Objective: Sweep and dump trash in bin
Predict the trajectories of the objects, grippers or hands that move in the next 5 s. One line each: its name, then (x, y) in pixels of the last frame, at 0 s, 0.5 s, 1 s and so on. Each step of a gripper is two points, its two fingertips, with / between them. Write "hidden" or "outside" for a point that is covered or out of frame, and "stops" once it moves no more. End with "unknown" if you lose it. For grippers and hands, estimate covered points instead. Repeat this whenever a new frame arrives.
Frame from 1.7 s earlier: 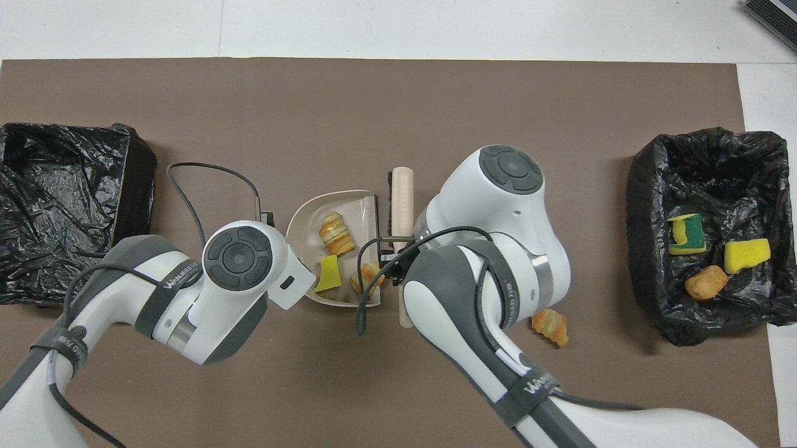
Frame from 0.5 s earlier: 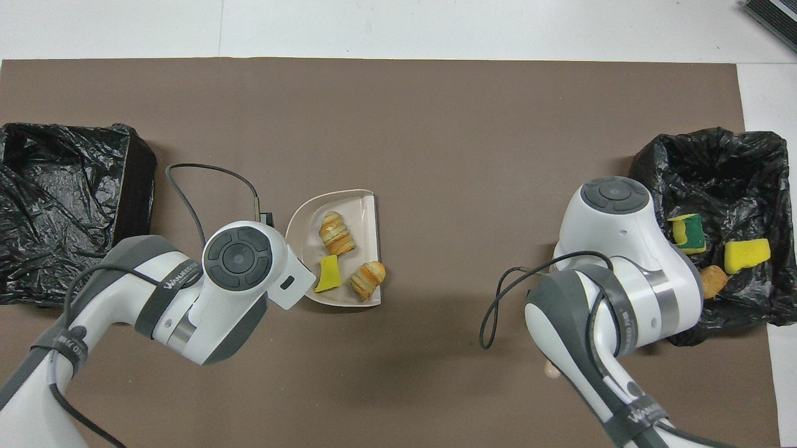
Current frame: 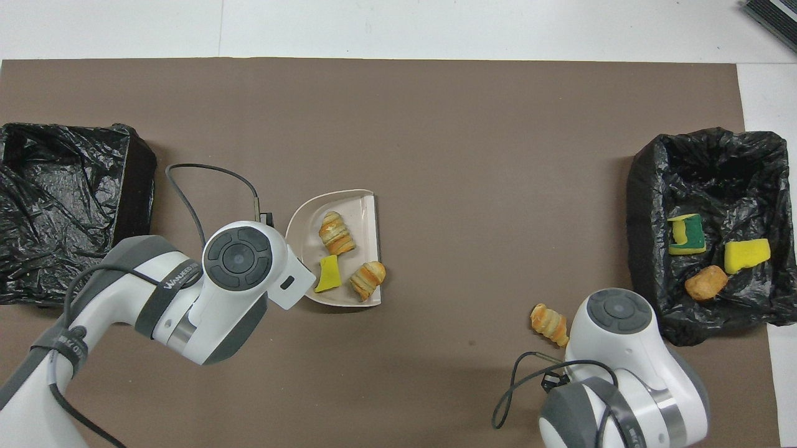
beige dustpan: (325, 249) (325, 249) (325, 249) (325, 249) (324, 248) (324, 248) (324, 248) (324, 248) (323, 248) (323, 248) (246, 216)
beige hand brush: hidden (529, 356) (488, 318) (426, 299) (389, 291) (378, 271) (438, 265) (463, 298) (429, 341) (415, 354) (415, 355)
striped toy croissant: (336, 233) (336, 233) (336, 233) (336, 233) (336, 233) (333, 233) (333, 233) (333, 233) (332, 233) (331, 233) (261, 201)
striped toy croissant: (367, 279) (367, 279) (367, 279) (367, 278) (364, 276) (353, 275) (355, 277) (355, 277) (354, 277) (352, 277) (279, 249)
striped toy croissant: (549, 325) (521, 305) (481, 269) (419, 250) (386, 245) hidden (365, 238) (365, 238) (365, 238) (364, 238) (300, 208)
yellow sponge piece: (327, 274) (327, 274) (327, 274) (327, 274) (330, 273) (329, 273) (329, 273) (329, 273) (328, 273) (326, 273) (250, 244)
robot's left gripper: (269, 258)/(269, 242) (269, 258)/(269, 243) (269, 258)/(269, 243) (270, 259)/(268, 244) (269, 263)/(267, 247) (270, 264)/(268, 249) (270, 264)/(268, 249) (270, 264)/(267, 249) (270, 264)/(267, 249) (265, 262)/(263, 247) (183, 228)/(181, 212)
robot's right gripper: (585, 417)/(571, 410) (529, 390)/(517, 385) (480, 343)/(468, 338) (412, 327)/(400, 325) (385, 321)/(372, 322) (382, 318)/(369, 318) (452, 300)/(439, 302) (478, 330)/(465, 333) (435, 383)/(422, 384) (428, 389)/(415, 390) (430, 389)/(413, 390)

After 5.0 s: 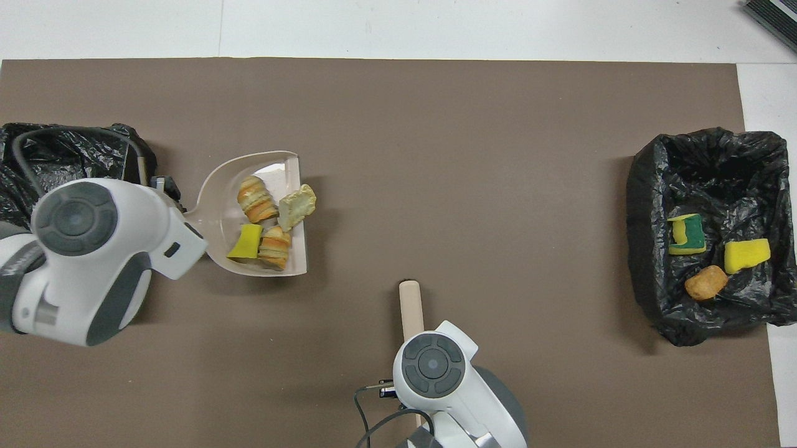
beige dustpan: (242, 214) (151, 196) (34, 206) (0, 214) (0, 218) hidden hidden hidden (90, 194) (207, 175) (318, 147)
striped toy croissant: (257, 199) (168, 180) (42, 189) hidden hidden hidden (47, 197) (47, 197) hidden hidden (47, 197)
striped toy croissant: (275, 248) (190, 233) (71, 249) hidden hidden hidden (64, 245) (65, 248) (65, 249) hidden (65, 249)
striped toy croissant: (296, 207) (211, 183) (75, 195) (17, 213) (45, 216) (77, 192) (82, 192) (82, 192) hidden hidden (82, 192)
yellow sponge piece: (245, 243) (159, 228) (42, 241) hidden hidden hidden (0, 247) (13, 227) hidden hidden (14, 220)
robot's left gripper: (176, 227)/(175, 210) (75, 216)/(71, 198) outside outside outside outside outside outside outside (157, 224)/(144, 209) (287, 202)/(271, 193)
robot's right gripper: (431, 388)/(412, 390) (451, 361)/(399, 363) (529, 280)/(474, 280) (658, 228)/(598, 237) (754, 215)/(688, 223) (747, 213)/(682, 222) stops

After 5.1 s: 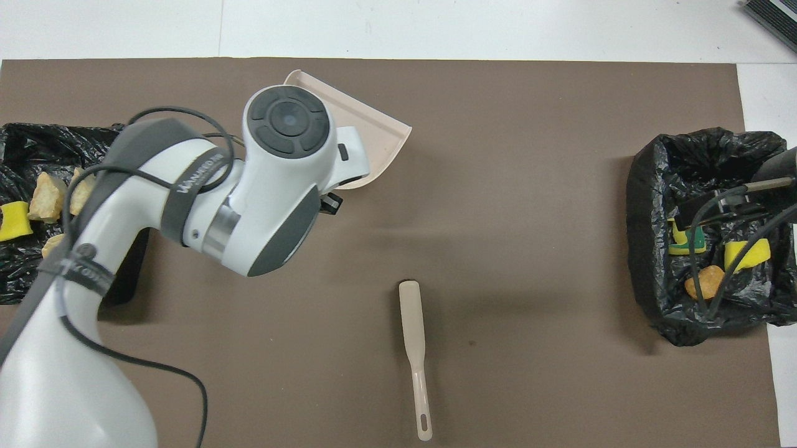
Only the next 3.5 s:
beige dustpan: (339, 141) (355, 142) (387, 156) (398, 173) stops
robot's left gripper: (308, 199)/(292, 191) (366, 209)/(350, 203) (384, 211)/(368, 208) (394, 220)/(376, 217) (400, 217)/(355, 210) (289, 189)/(231, 180) (126, 185)/(55, 172) (49, 203)/outside

